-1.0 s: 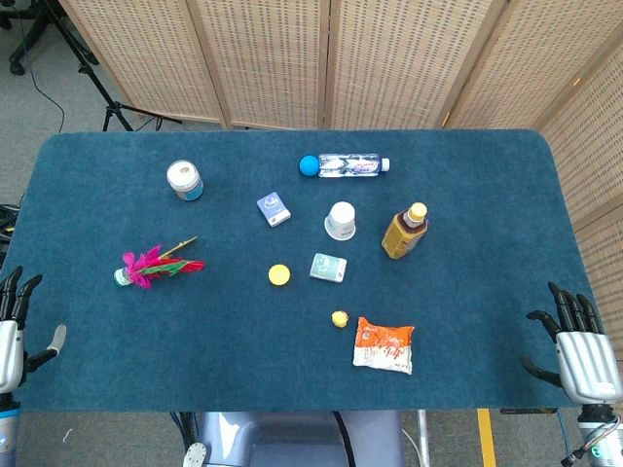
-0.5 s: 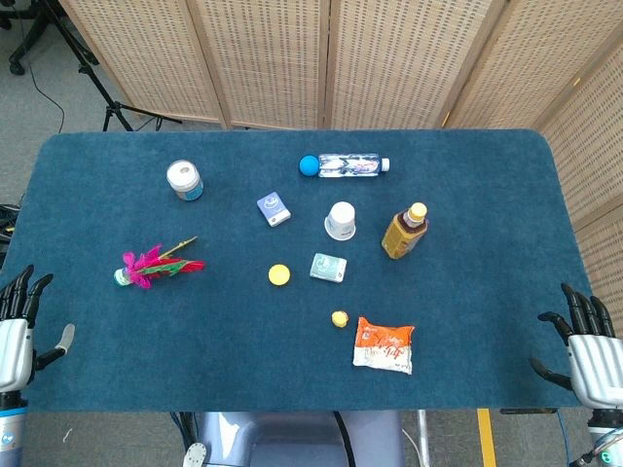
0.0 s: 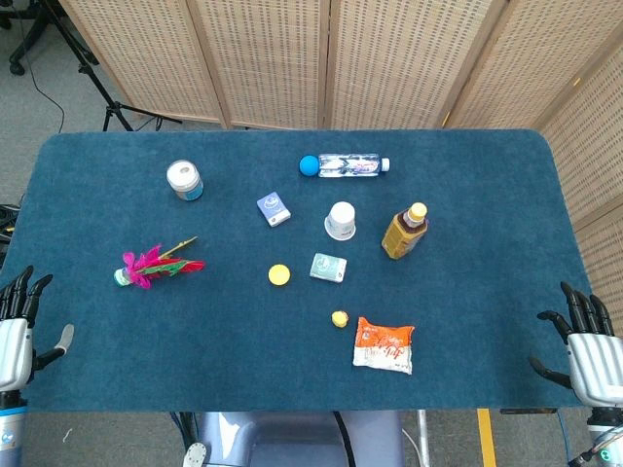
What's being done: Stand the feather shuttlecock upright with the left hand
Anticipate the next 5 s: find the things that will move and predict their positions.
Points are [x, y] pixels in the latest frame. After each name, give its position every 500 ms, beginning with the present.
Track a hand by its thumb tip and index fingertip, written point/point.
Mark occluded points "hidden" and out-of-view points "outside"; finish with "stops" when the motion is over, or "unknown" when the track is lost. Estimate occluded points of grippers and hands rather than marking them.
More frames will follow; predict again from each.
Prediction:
colorful feather shuttlecock: [157, 267] [157, 267] [157, 267] [157, 267] [157, 267] [157, 267] [157, 267] [157, 267] [165, 265] [181, 256] [191, 251]
left robot hand: [70, 326]/[52, 276] [69, 326]/[51, 276] [88, 311]/[84, 271] [130, 292]/[133, 254] [156, 281]/[160, 258] [164, 277]/[167, 255] [173, 277]/[177, 258] [175, 277]/[178, 261] [178, 273]/[180, 263] [178, 264]/[181, 255] [172, 258]/[175, 248]

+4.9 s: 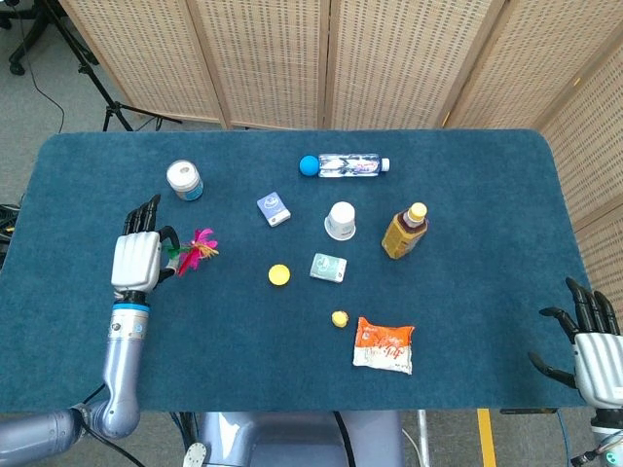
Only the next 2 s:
colorful feather shuttlecock: [194, 250] [180, 253] [177, 245] stops
left robot hand: [175, 258]/[178, 247] [162, 257]/[163, 249] [157, 251]/[159, 232] [153, 255]/[139, 200] [132, 269]/[116, 211]

